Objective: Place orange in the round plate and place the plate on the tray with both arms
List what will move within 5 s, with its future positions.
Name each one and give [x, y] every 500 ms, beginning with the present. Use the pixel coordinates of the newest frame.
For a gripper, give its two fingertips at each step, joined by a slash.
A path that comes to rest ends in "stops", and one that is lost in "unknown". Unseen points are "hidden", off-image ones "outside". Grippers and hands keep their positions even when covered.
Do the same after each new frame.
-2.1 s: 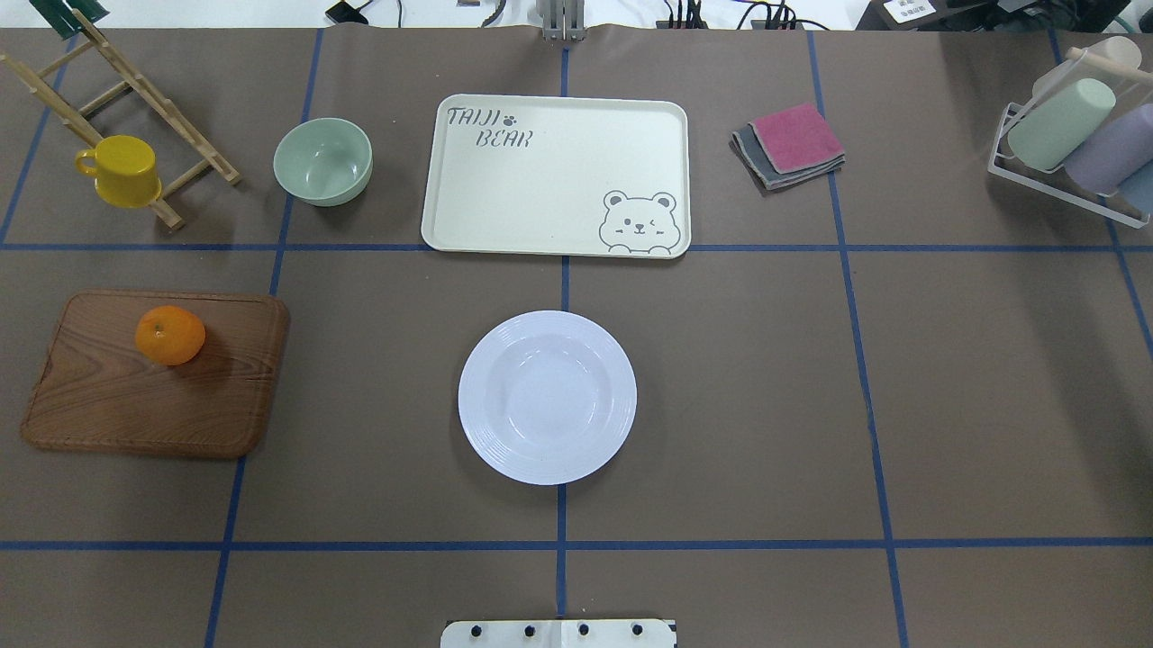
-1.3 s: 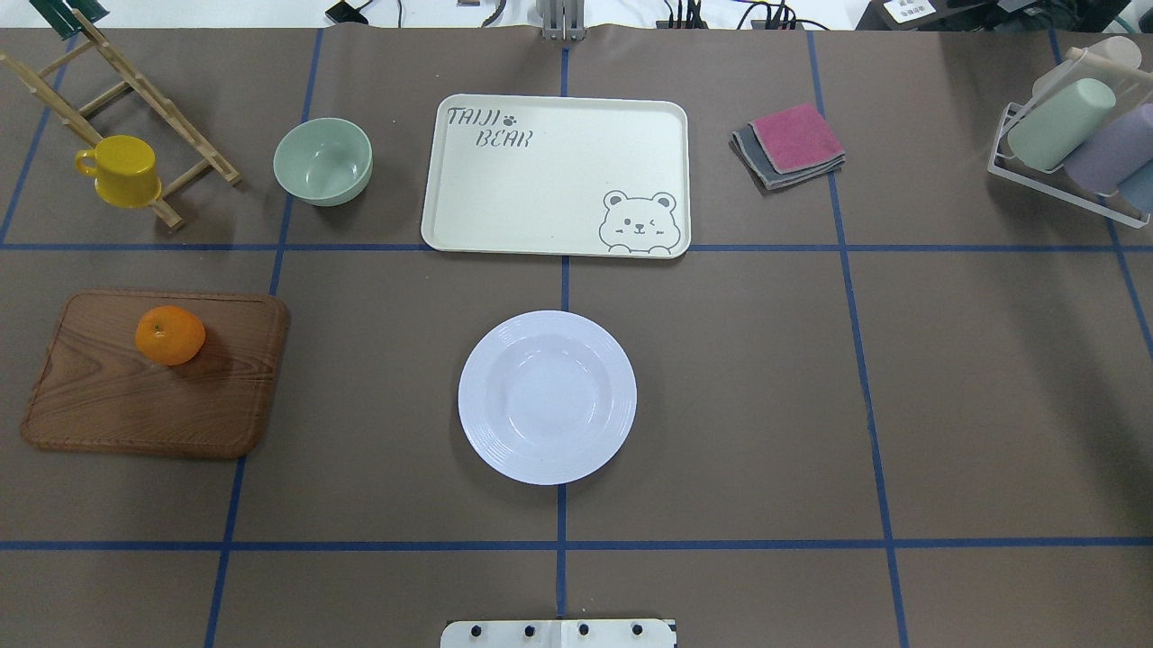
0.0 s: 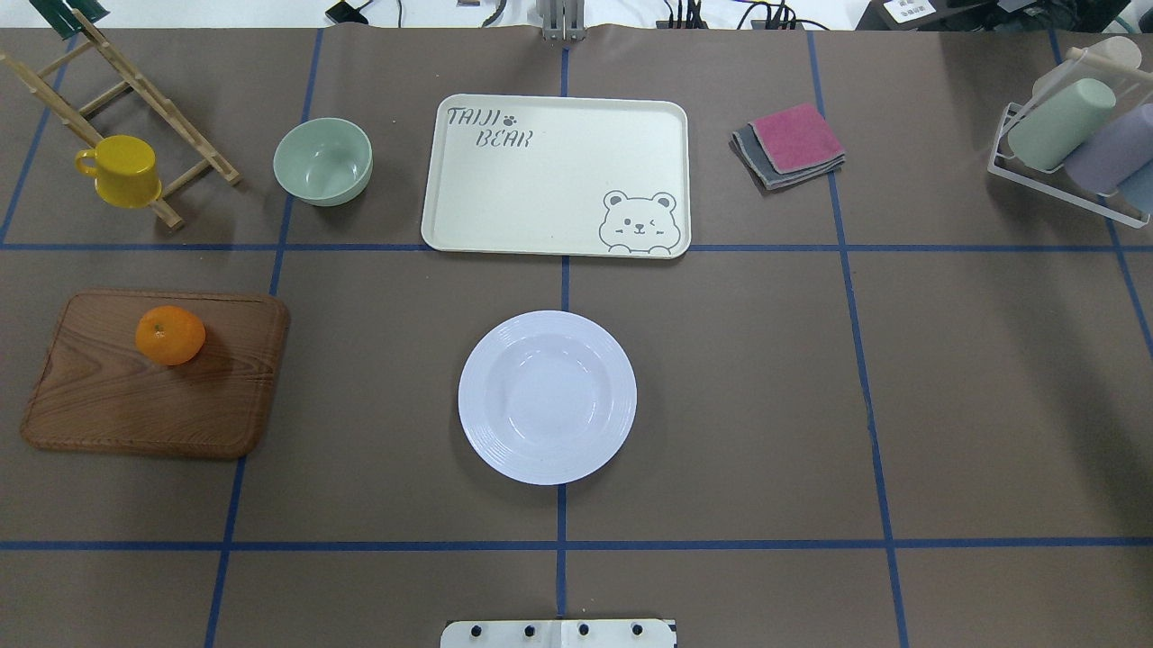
orange: [171, 335] [171, 335] [171, 335] [171, 335] [171, 335] [171, 335] [171, 335] [172, 335] [173, 337] [199, 333] [296, 327]
robot's left gripper: outside outside [5, 215]/[62, 250] [97, 272]/[151, 307] [116, 295]/[167, 331] [126, 310]/[176, 347] [139, 321]/[186, 358] [154, 316]/[201, 352] [154, 316]/[202, 352] [166, 319]/[208, 346] [269, 308]/[314, 319]
robot's right gripper: outside outside outside outside [1138, 281]/outside [1130, 288]/outside [1126, 291]/outside [1121, 294]/outside stops

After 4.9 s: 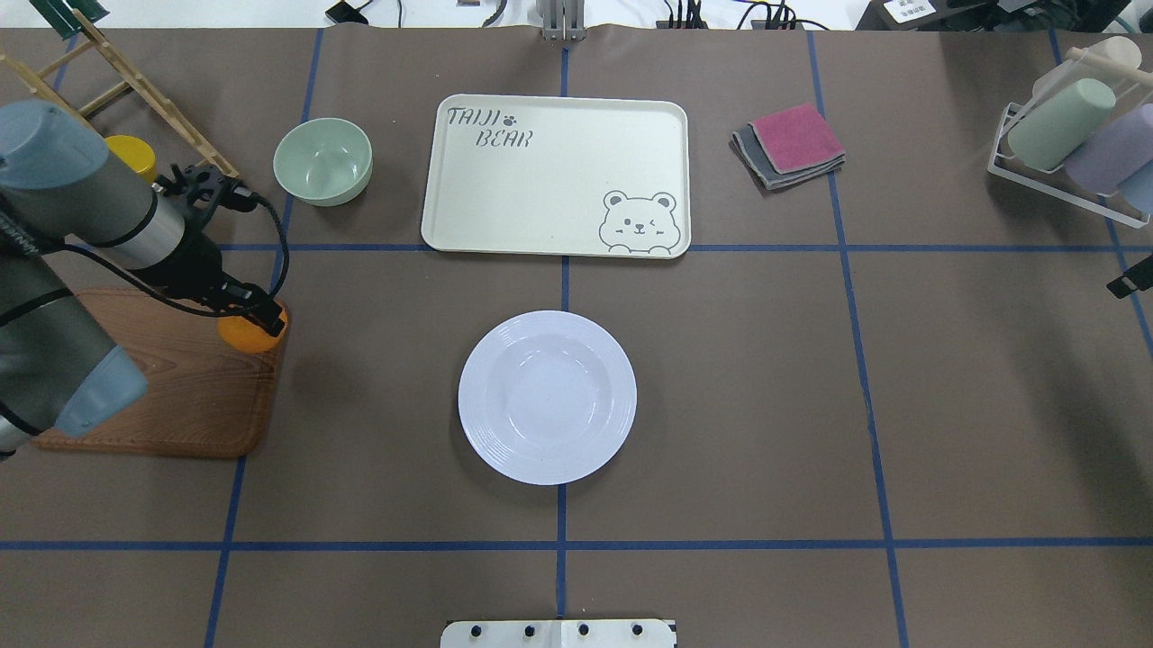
orange: [252, 324] [438, 340] [555, 365] [545, 377] [541, 378] stops
robot's left gripper: [238, 312]/[280, 328] [422, 340]/[476, 340] [538, 367]/[594, 368] [513, 373]/[566, 377] [517, 378]/[570, 383] [516, 382]/[572, 388] [484, 360]/[555, 369] [298, 282]/[365, 308] [106, 187]/[166, 224] [21, 149]/[79, 190] outside/[55, 185]
robot's right gripper: [1113, 296]/outside [1112, 295]/outside [1111, 294]/outside [1111, 295]/outside [1111, 295]/outside [1109, 295]/[1151, 266] [1066, 294]/[1104, 265] [907, 303]/[952, 289] [757, 318]/[801, 327] [677, 357]/[702, 387] [653, 383]/[669, 421]

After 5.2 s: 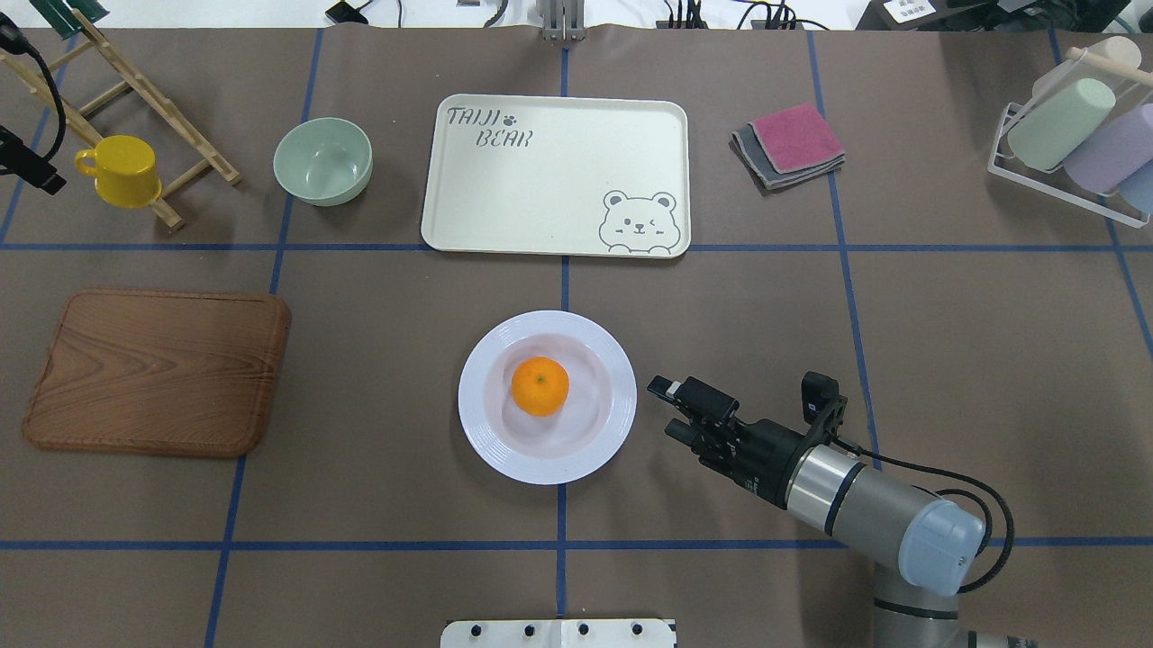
orange: [541, 387] [541, 387] [539, 386] [536, 385] [529, 364] [523, 318] [521, 252] [523, 179] [535, 151] [546, 149] [550, 152]
white round plate: [548, 396] [548, 396] [547, 396] [545, 395] [541, 383] [537, 343] [534, 277] [531, 201] [539, 169] [550, 167] [555, 170]
robot's right gripper: [650, 384]/[665, 422] [635, 393]/[655, 427] [611, 393]/[628, 419] [599, 393]/[610, 410] [600, 395]/[601, 397] [596, 367]/[597, 369] [590, 295]/[591, 297] [578, 229]/[578, 232] [579, 198]/[580, 200] [591, 197]/[592, 200] [587, 188]/[593, 219]

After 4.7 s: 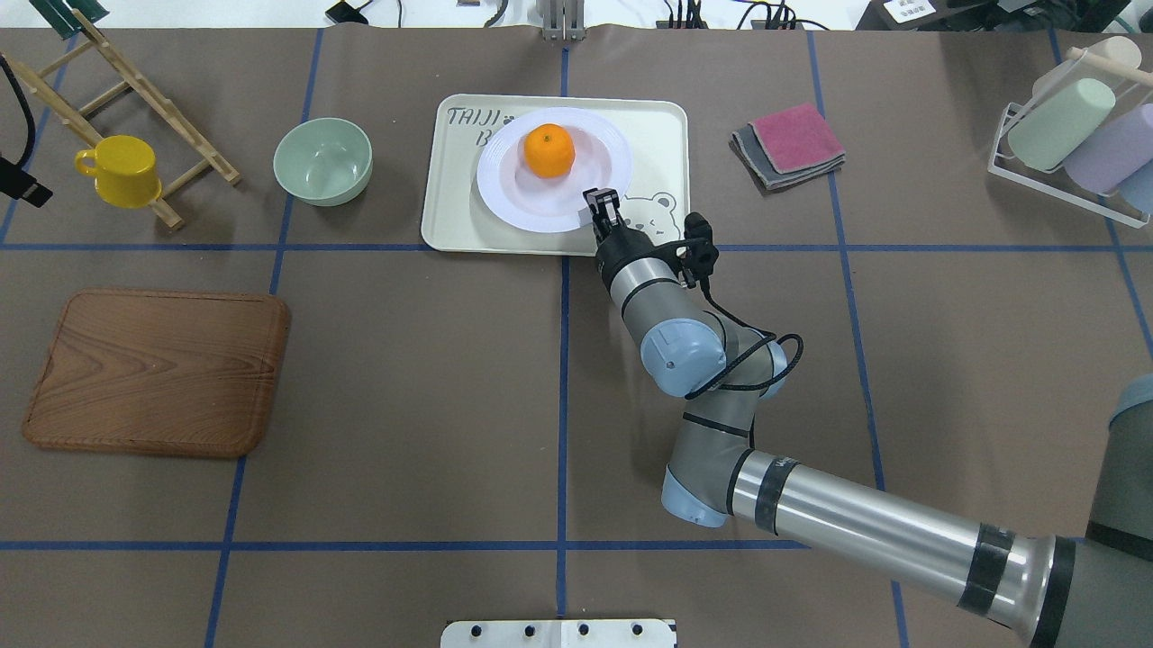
robot's left gripper: outside/[42, 197] outside/[39, 193] outside/[34, 190] outside/[22, 191] outside/[10, 194] outside outside outside outside outside outside
robot's right gripper: [591, 195]/[593, 204] [589, 200]/[598, 250] [612, 236]/[633, 281] [664, 269]/[709, 287] [816, 257]/[866, 246] [1061, 262]/[1109, 234] outside outside outside outside outside

